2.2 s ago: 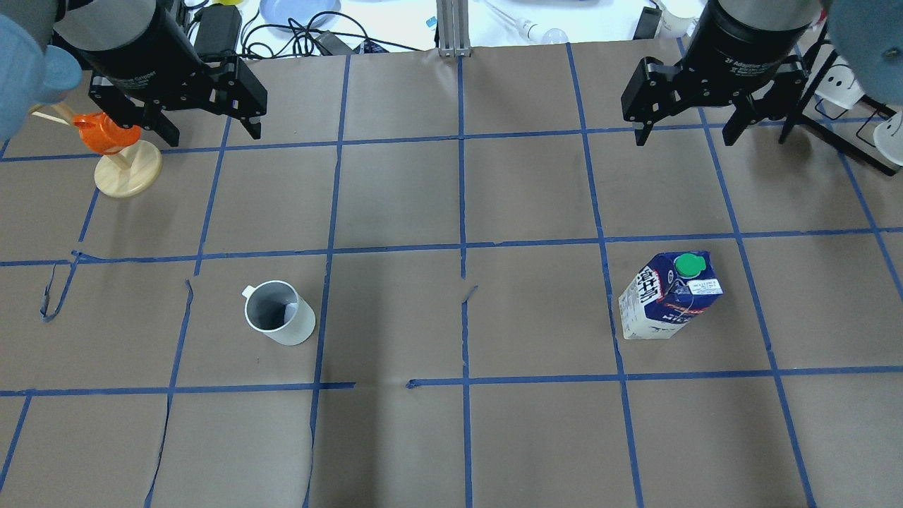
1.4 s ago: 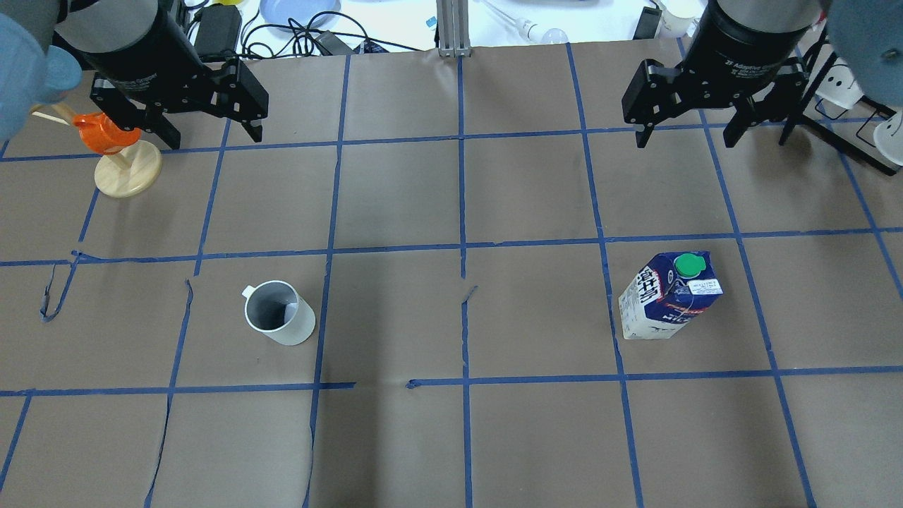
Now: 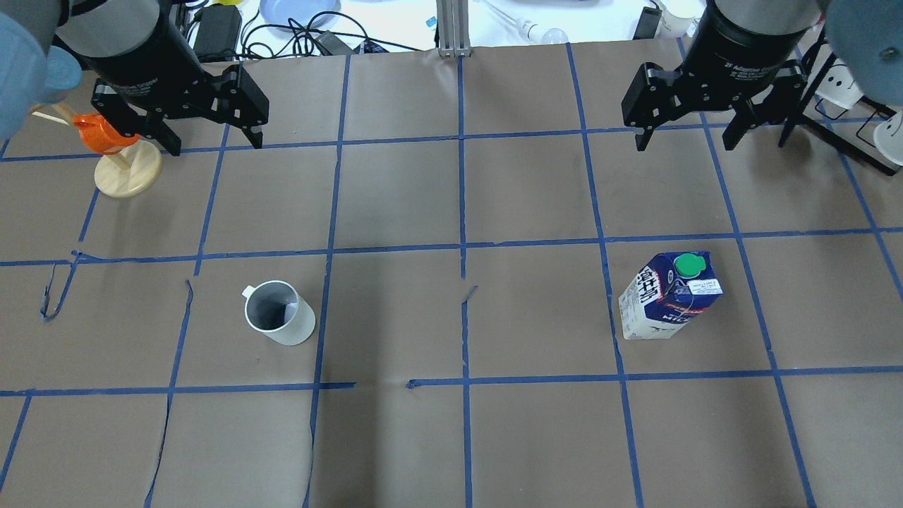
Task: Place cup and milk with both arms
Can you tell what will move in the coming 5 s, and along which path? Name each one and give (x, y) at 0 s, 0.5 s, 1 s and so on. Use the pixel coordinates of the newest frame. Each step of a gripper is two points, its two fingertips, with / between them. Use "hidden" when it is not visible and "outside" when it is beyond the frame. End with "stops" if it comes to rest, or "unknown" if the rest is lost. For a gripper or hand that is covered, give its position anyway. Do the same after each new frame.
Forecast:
white mug: (281, 313) (281, 313) (281, 313) (281, 313) (281, 313) (283, 301) (307, 252) (360, 197) (433, 194) (455, 211) (454, 213)
robot's left gripper: (182, 151)/(257, 143) (192, 194)/(262, 189) (210, 264)/(268, 256) (229, 304)/(283, 296) (239, 310)/(280, 303) (256, 299)/(264, 298) (263, 245)/(265, 245) (336, 197)/(338, 196) (416, 192)/(417, 192) (433, 210)/(437, 210) (407, 205)/(444, 196)
robot's right gripper: (643, 143)/(723, 144) (647, 154)/(726, 151) (665, 204)/(737, 196) (671, 196)/(745, 191) (668, 162)/(747, 163) (647, 162)/(726, 160) (648, 154)/(727, 151) (648, 155)/(727, 152) (648, 156)/(726, 153) (648, 159)/(726, 156) (648, 206)/(719, 202)

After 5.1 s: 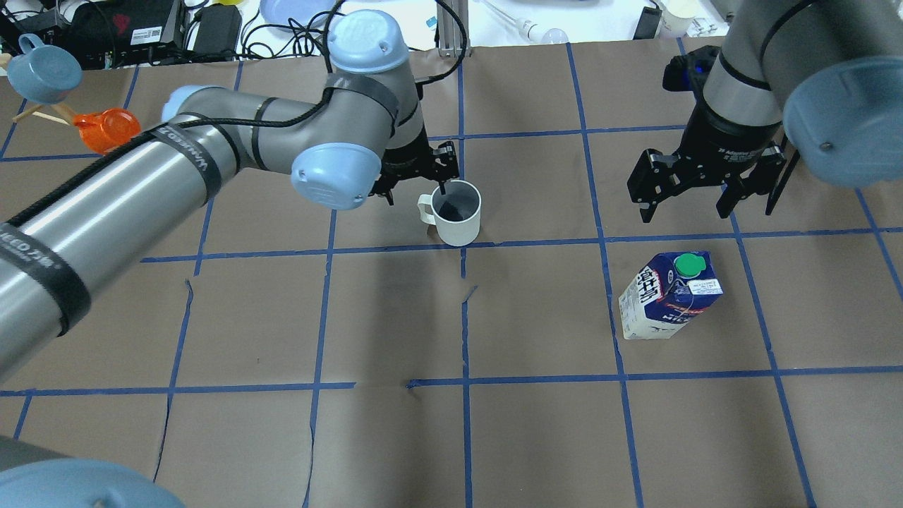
blue and white milk carton with green cap: (667, 296) (667, 296) (667, 297) (665, 298) (655, 247) (642, 199) (588, 202) (534, 205) (512, 206) stops
robot's left gripper: (395, 200)/(437, 190) (267, 158)/(327, 150) (201, 144)/(270, 137) (186, 149)/(258, 143) stops
robot's right gripper: (647, 214)/(718, 211) (649, 256)/(716, 253) (649, 276)/(712, 273) (659, 281)/(697, 279) (664, 250)/(694, 249) (637, 178)/(661, 178) (561, 165)/(584, 167) (511, 187)/(533, 189) (501, 186)/(529, 189) (497, 165)/(557, 170) (537, 153)/(608, 154)

